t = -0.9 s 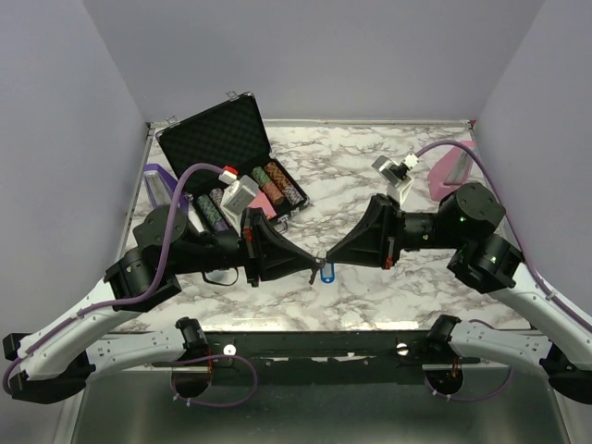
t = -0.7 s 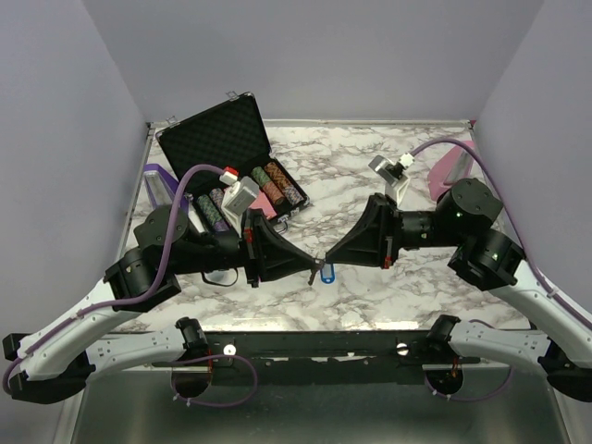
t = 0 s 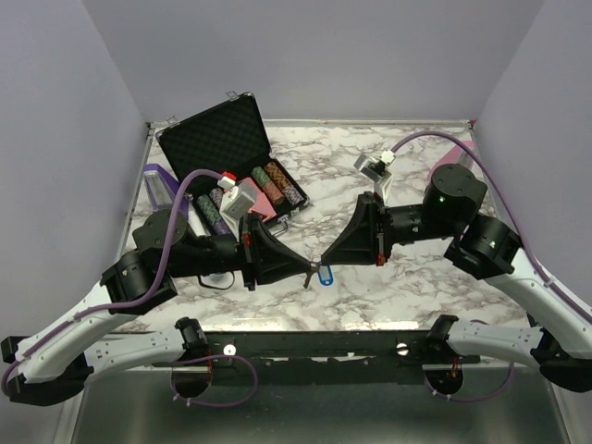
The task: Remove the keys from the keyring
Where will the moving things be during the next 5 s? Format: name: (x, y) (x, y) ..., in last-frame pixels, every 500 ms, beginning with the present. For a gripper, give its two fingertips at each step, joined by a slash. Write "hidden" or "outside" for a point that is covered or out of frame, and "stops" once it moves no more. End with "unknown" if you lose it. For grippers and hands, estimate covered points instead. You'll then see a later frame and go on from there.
silver key: (310, 275) (308, 277) (307, 279) (306, 281) (303, 285) (302, 279) (303, 267) (302, 260) (287, 259) (271, 267) (268, 269)
blue key tag with ring: (325, 275) (325, 276) (325, 279) (323, 282) (320, 286) (318, 286) (318, 286) (320, 286) (324, 280) (338, 256) (352, 212)
robot's left gripper: (311, 264)/(311, 264) (310, 266)/(310, 266) (312, 266)/(312, 266) (312, 268)/(312, 268) (308, 274)/(308, 274) (308, 270)/(308, 270) (307, 252)/(307, 252) (309, 248)/(309, 248) (288, 247)/(288, 247) (273, 258)/(273, 258) (270, 260)/(270, 260)
robot's right gripper: (321, 259)/(321, 259) (321, 262)/(321, 262) (320, 265)/(320, 265) (319, 269)/(319, 269) (314, 276)/(314, 276) (314, 272)/(314, 272) (314, 275)/(314, 275) (316, 275)/(316, 275) (322, 272)/(322, 272) (341, 237)/(341, 237) (358, 202)/(358, 202)

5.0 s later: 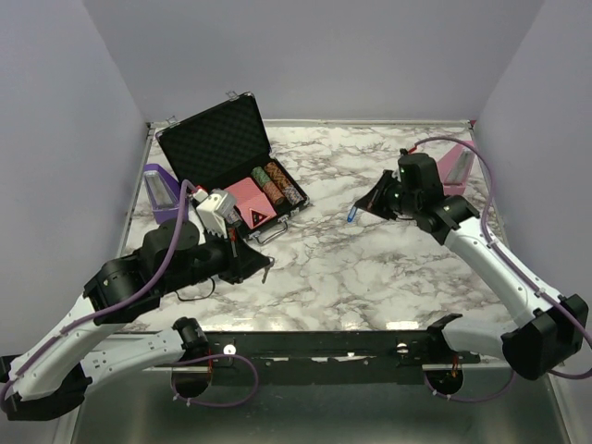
silver key: (267, 269) (270, 269) (274, 267) (291, 264) (314, 262) (327, 261) (336, 265) stops
blue key tag with ring: (352, 213) (350, 208) (346, 229) stops
robot's left gripper: (270, 260)/(270, 260) (272, 260)/(272, 260) (276, 258)/(276, 258) (293, 255)/(293, 255) (319, 255)/(319, 255) (330, 248)/(330, 248) (315, 245)/(341, 250) (295, 245)/(323, 252) (261, 239)/(290, 247) (212, 242)/(244, 250) (186, 253)/(215, 257)
robot's right gripper: (358, 203)/(358, 203) (349, 194)/(354, 197) (343, 186)/(359, 196) (357, 202)/(374, 210) (375, 224)/(394, 232) (380, 229)/(399, 237) (380, 229)/(399, 237) (377, 229)/(402, 238) (377, 227)/(402, 234) (381, 220)/(403, 227) (413, 218)/(436, 227)

